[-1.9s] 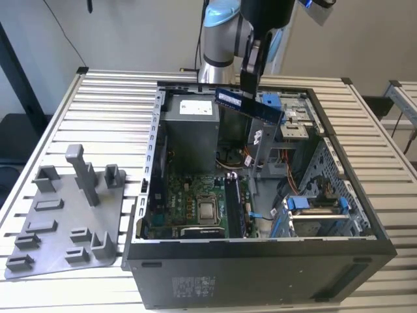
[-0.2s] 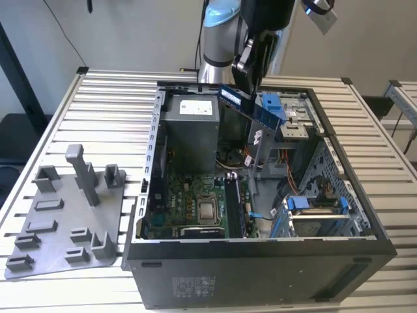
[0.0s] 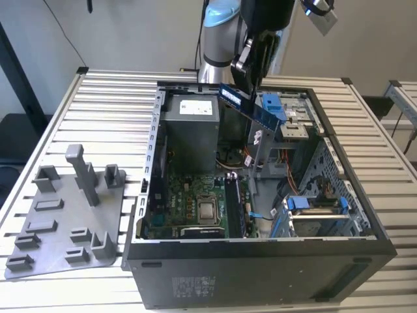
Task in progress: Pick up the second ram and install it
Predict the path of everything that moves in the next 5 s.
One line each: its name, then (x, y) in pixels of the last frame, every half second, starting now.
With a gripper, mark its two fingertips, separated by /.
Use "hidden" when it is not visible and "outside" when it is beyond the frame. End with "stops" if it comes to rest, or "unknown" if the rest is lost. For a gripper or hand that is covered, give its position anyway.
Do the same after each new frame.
blue RAM stick: (249, 107) (249, 108) (249, 108) (248, 109) (248, 110) (248, 111) (248, 112) stops
black robot gripper: (247, 107)/(249, 104) (246, 108)/(249, 105) (246, 108)/(249, 106) (246, 109)/(249, 107) (246, 110)/(249, 108) (246, 111)/(250, 109) (246, 112)/(250, 110) (246, 112)/(250, 111) stops

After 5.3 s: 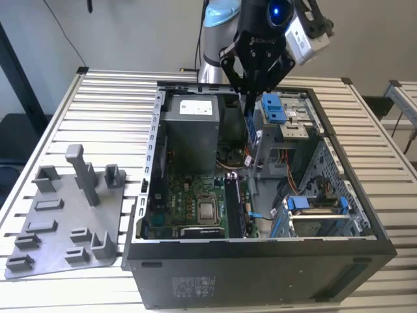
blue RAM stick: (248, 116) (248, 117) (248, 117) (248, 117) (248, 120) (247, 124) (247, 129) (246, 133) (246, 136) (245, 140) (245, 144)
black robot gripper: (246, 115)/(250, 114) (246, 115)/(250, 115) (246, 116)/(250, 115) (246, 116)/(250, 115) (246, 119)/(250, 118) (245, 123)/(249, 123) (244, 128)/(248, 128) (244, 132)/(248, 132) (243, 135)/(247, 135) (243, 138)/(247, 138) (243, 142)/(246, 142)

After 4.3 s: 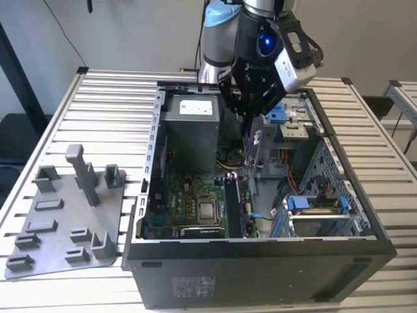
blue RAM stick: (246, 138) (245, 142) (244, 146) (244, 149) (244, 151) (244, 154) (243, 157) (243, 160) (242, 162) (242, 165) (242, 168)
black robot gripper: (243, 136)/(247, 136) (243, 140)/(247, 140) (242, 144)/(246, 144) (242, 147)/(246, 147) (242, 149)/(245, 149) (241, 151)/(245, 151) (241, 154)/(245, 154) (241, 157)/(244, 157) (240, 160)/(244, 160) (240, 162)/(244, 162) (239, 165)/(243, 165)

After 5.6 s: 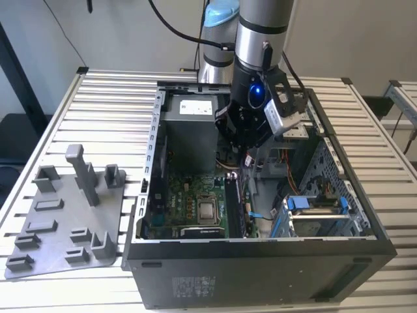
blue RAM stick: (241, 170) (241, 172) (240, 174) (240, 176) (239, 179) (239, 180) (239, 182) (238, 183) (238, 185) stops
black robot gripper: (238, 168)/(242, 168) (238, 170)/(242, 170) (238, 172)/(242, 172) (237, 174)/(241, 174) (237, 176)/(241, 176) (237, 178)/(241, 178) (237, 179)/(241, 179) (237, 181)/(240, 181) (236, 182)/(240, 182) stops

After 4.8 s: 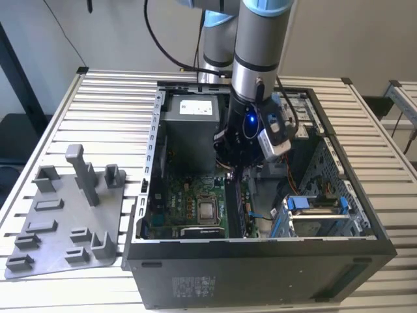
blue RAM stick: (238, 187) (238, 189) (237, 190) (237, 192) (237, 193) (237, 196) (235, 198) stops
black robot gripper: (236, 185)/(240, 185) (236, 186)/(239, 186) (236, 187)/(239, 187) (235, 189)/(239, 189) (235, 190)/(238, 190) (235, 193)/(238, 193) (233, 196)/(237, 196) stops

